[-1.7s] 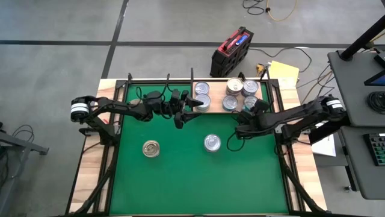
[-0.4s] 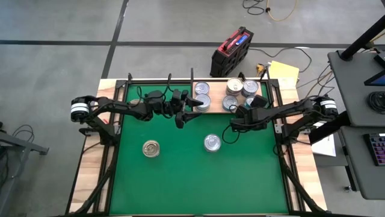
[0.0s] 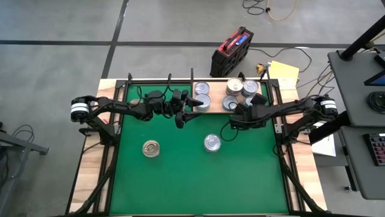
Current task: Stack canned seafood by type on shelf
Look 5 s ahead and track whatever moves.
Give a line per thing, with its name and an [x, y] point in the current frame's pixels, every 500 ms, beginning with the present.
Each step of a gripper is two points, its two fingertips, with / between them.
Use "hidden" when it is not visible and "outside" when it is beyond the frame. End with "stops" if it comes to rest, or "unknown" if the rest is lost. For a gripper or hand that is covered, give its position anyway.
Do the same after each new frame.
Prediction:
robot's left gripper: [203, 104]/[202, 113] [203, 104]/[202, 113] [203, 104]/[202, 113] [203, 104]/[202, 113] [203, 104]/[202, 113] [203, 104]/[202, 113] [203, 104]/[202, 113] [203, 104]/[202, 113] [200, 107]/[197, 117] [193, 109]/[188, 120] [193, 110]/[188, 119]
robot's right gripper: [248, 110]/[253, 102] [248, 111]/[254, 101] [249, 110]/[256, 100] [251, 109]/[257, 99] [251, 108]/[257, 99] [253, 106]/[260, 96] [254, 103]/[261, 94] [249, 104]/[256, 96] [249, 103]/[253, 101] [256, 99]/[256, 99] [256, 100]/[256, 100]

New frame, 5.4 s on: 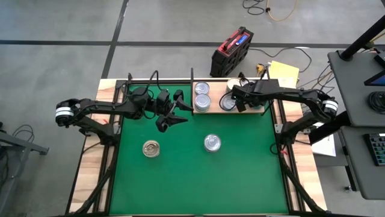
robot's left gripper: [193, 110]/[188, 119] [193, 110]/[188, 119] [193, 110]/[188, 119] [193, 110]/[188, 119] [194, 119]/[190, 128] [198, 135]/[196, 143] [201, 144]/[201, 152] [201, 144]/[202, 152] [204, 142]/[206, 151] [205, 139]/[206, 148] [205, 143]/[205, 144]
robot's right gripper: [254, 100]/[254, 100] [252, 101]/[252, 101] [249, 100]/[249, 100] [247, 97]/[247, 97] [238, 103]/[238, 103] [232, 133]/[232, 132] [232, 144]/[232, 144] [228, 148]/[228, 148] [225, 145]/[225, 145] [225, 142]/[225, 142] [224, 137]/[225, 137]

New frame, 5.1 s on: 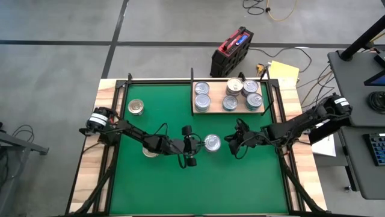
robot's right gripper: [224, 138]/[225, 138] [222, 140]/[226, 136] [222, 141]/[226, 136] [222, 141]/[226, 136] [222, 141]/[226, 136] [220, 142]/[225, 138] [217, 144]/[222, 139] [216, 144]/[221, 138] [213, 145]/[216, 137] [209, 145]/[212, 140] [211, 144]/[212, 140]

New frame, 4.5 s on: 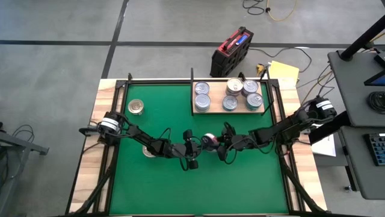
pink-labelled can: [209, 142] [212, 140] [217, 134] [221, 124] [219, 118] [215, 116] [210, 114] [207, 113] [203, 100] [196, 83] [193, 83]
robot's left gripper: [206, 147]/[206, 147] [206, 148]/[206, 148] [202, 146]/[202, 146] [201, 128]/[201, 128] [202, 114]/[202, 114] [206, 110]/[203, 117] [207, 110]/[204, 119] [207, 113]/[205, 118] [201, 100]/[201, 105] [197, 79]/[196, 84] [193, 81]/[192, 85]
robot's right gripper: [209, 145]/[212, 140] [211, 144]/[212, 140] [222, 137]/[223, 133] [224, 127]/[226, 123] [221, 121]/[222, 116] [218, 120]/[219, 115] [212, 118]/[213, 113] [210, 119]/[211, 114] [213, 119]/[217, 105] [218, 116]/[222, 104] [218, 115]/[222, 104]

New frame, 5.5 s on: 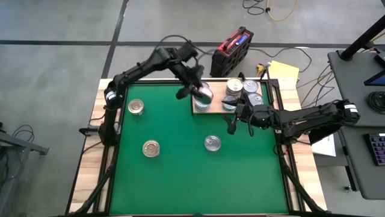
pink-labelled can: [203, 95] [210, 104] [214, 107] [215, 105] [215, 92] [209, 83] [206, 79] [207, 79] [205, 81] [203, 83] [202, 85]
robot's left gripper: [203, 92]/[201, 96] [210, 101]/[208, 105] [214, 106]/[212, 111] [213, 101]/[209, 112] [200, 88]/[198, 100] [181, 88]/[182, 99] [168, 86]/[171, 97] [158, 79]/[162, 89] [149, 81]/[154, 91] [150, 85]/[155, 95] [150, 88]/[155, 97]
robot's right gripper: [217, 113]/[221, 102] [215, 113]/[219, 101] [215, 110]/[217, 105] [215, 108]/[217, 103] [218, 93]/[220, 88] [209, 81]/[212, 78] [205, 77]/[207, 76] [206, 77]/[209, 76] [204, 79]/[207, 78] [202, 82]/[205, 82] [201, 82]/[204, 82]

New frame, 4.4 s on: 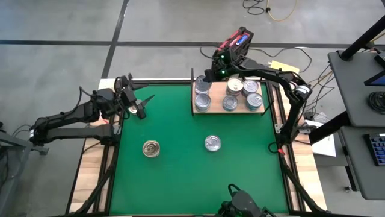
robot's left gripper: [149, 85]/[154, 95] [151, 88]/[155, 97] [150, 88]/[155, 97] [150, 88]/[155, 98] [150, 88]/[155, 98] [150, 88]/[155, 98] [150, 88]/[155, 98] [153, 90]/[158, 99] [154, 91]/[159, 99] [159, 95]/[163, 103] [163, 93]/[167, 101]
robot's right gripper: [203, 81]/[206, 80] [202, 82]/[204, 82] [201, 83]/[204, 83] [200, 83]/[204, 83] [200, 82]/[205, 82] [200, 83]/[207, 83] [202, 82]/[208, 81] [201, 81]/[207, 79] [207, 98]/[211, 92] [228, 104]/[228, 103] [240, 96]/[240, 96]

